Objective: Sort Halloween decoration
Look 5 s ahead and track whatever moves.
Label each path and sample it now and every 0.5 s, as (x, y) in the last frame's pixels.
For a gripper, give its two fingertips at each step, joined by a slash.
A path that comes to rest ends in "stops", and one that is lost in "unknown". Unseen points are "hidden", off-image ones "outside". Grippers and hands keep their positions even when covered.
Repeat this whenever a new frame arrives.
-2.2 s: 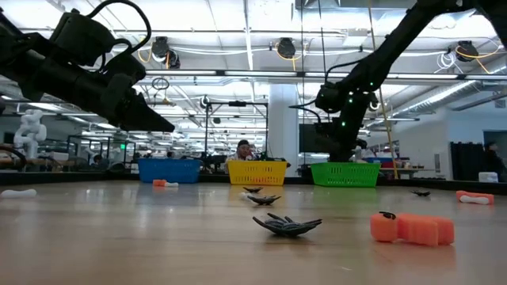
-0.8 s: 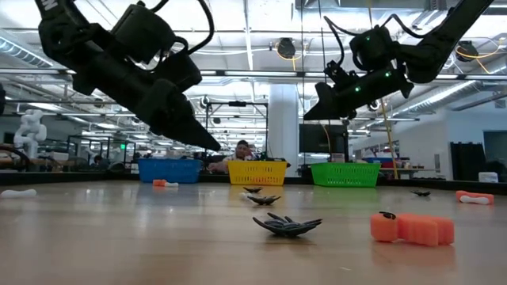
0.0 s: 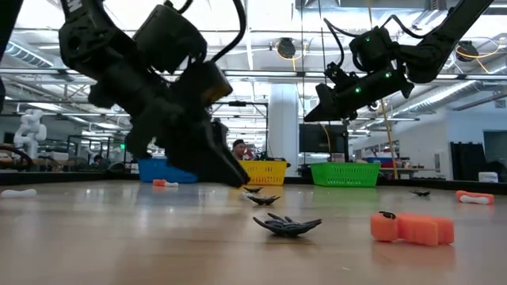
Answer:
black toy spider: (253, 190) (253, 190) (253, 190) (253, 190) (253, 190) (254, 190) (236, 181) (206, 168) (176, 154) hidden hidden
robot's left gripper: (244, 180)/(237, 182) (259, 196)/(252, 201) (252, 163)/(252, 167) (247, 186)/(246, 192) (248, 196)/(246, 203) (246, 205)/(244, 210) (238, 184)/(238, 184) (213, 137)/(213, 137) (180, 151)/(180, 151) (189, 171)/(189, 171) (201, 167)/(201, 167)

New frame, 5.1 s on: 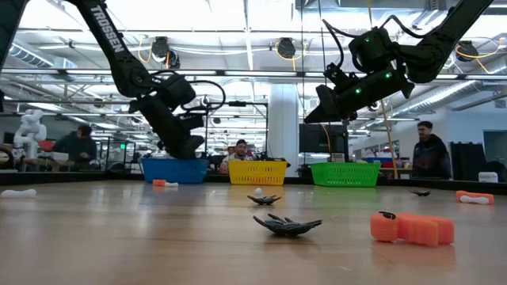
robot's left gripper: (198, 168)/(198, 168) (191, 160)/(193, 161) (182, 136)/(182, 136) (171, 158)/(171, 158) (173, 165)/(173, 165) (174, 168)/(174, 169) (183, 151)/(183, 151) (196, 143)/(196, 143) (186, 145)/(186, 144) stops
robot's right gripper: (305, 121)/(305, 121) (305, 121)/(305, 121) (305, 121)/(305, 121) (305, 121)/(305, 121) (305, 122)/(305, 122) (305, 122)/(305, 122) (306, 123)/(306, 123) (306, 124)/(306, 124) (303, 132)/(303, 132) (393, 164)/(393, 165) (468, 193)/(472, 192)

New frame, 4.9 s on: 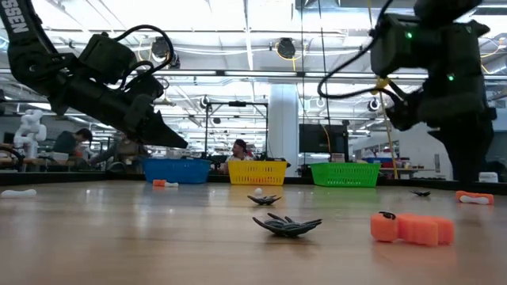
orange plastic decoration: (475, 197) (475, 195) (479, 195) (483, 197) (484, 197) (484, 197) (483, 197) (416, 173) (328, 139) (286, 127) (272, 156)
white toy bone: (474, 199) (455, 201) stops
robot's right gripper: (470, 184)/(473, 184) (460, 201)/(464, 201) (459, 199)/(459, 199) (364, 157)/(364, 157) (419, 149)/(419, 149) outside outside (446, 179)/(446, 179) (333, 144)/(333, 144) (287, 131)/(287, 131) (275, 159)/(275, 159)

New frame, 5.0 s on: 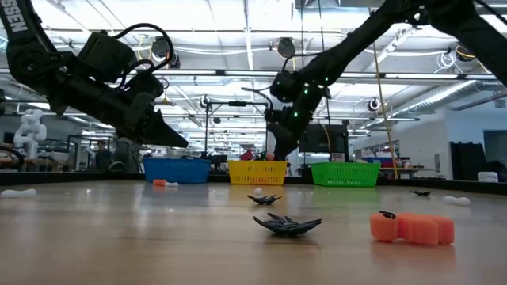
white toy bone: (456, 201) (456, 201) (456, 201) (457, 201) (458, 201) (459, 200) (460, 199) (420, 180) (345, 145) hidden hidden
robot's left gripper: (186, 144)/(186, 144) (186, 144)/(186, 144) (186, 145)/(186, 145) (185, 146)/(185, 146) (185, 146)/(185, 146) (185, 146)/(185, 146) (185, 146)/(185, 146) (185, 146)/(185, 146) (185, 146)/(185, 146) (201, 127)/(201, 127) (218, 135)/(218, 135)
robot's right gripper: (275, 162)/(275, 162) (271, 165)/(274, 165) (260, 143)/(260, 143) (293, 140)/(293, 140) (414, 161)/(414, 162) (453, 197)/(460, 198) (465, 211)/(465, 211) (418, 182)/(418, 182) (344, 146)/(344, 146) (336, 152)/(336, 152) (341, 178)/(341, 178)

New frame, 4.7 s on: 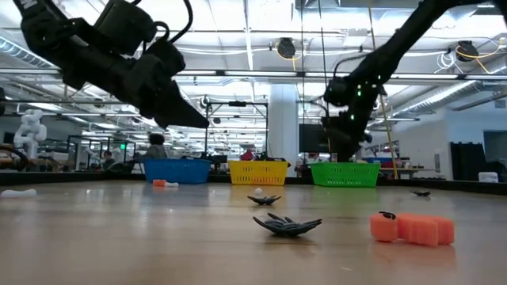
black toy spider: (264, 200) (264, 200) (264, 200) (264, 200) (264, 200) (256, 198) (230, 178) (202, 146) hidden hidden hidden
robot's left gripper: (206, 123)/(206, 123) (228, 140)/(228, 140) (248, 170)/(249, 165) (264, 199)/(263, 188) (262, 210)/(261, 210) (246, 222)/(245, 224) (228, 175)/(228, 175) (192, 146)/(192, 146) (170, 168)/(170, 168) (171, 161)/(175, 164) (176, 133)/(177, 134)
robot's right gripper: (338, 166)/(338, 166) (337, 170)/(339, 169) (323, 135)/(325, 135) (304, 134)/(305, 134) (293, 128)/(294, 128) (292, 127)/(292, 127) stops

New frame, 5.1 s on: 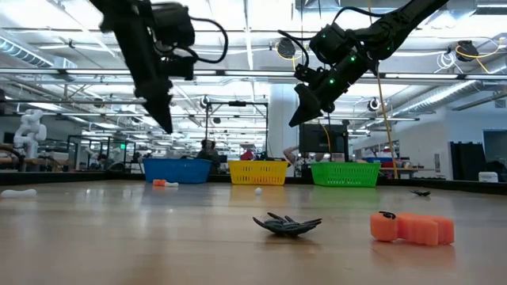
white toy bone: (18, 193) (18, 193) (18, 193) (18, 193) (19, 193) (132, 183) hidden hidden hidden hidden hidden
robot's left gripper: (172, 132)/(172, 133) (108, 123)/(107, 123) (30, 160)/(21, 160) (25, 193)/(12, 197) (18, 206)/(17, 206) (126, 183)/(126, 183) (239, 133)/(239, 133) (304, 120)/(304, 120) (338, 130)/(338, 130) (339, 150)/(339, 150) (338, 156)/(340, 155)
robot's right gripper: (290, 125)/(290, 125) (290, 125)/(290, 125) (289, 125)/(289, 125) (289, 125)/(289, 125) (289, 125)/(289, 125) (294, 116)/(294, 116) (338, 89)/(338, 89) (346, 85)/(346, 85) stops

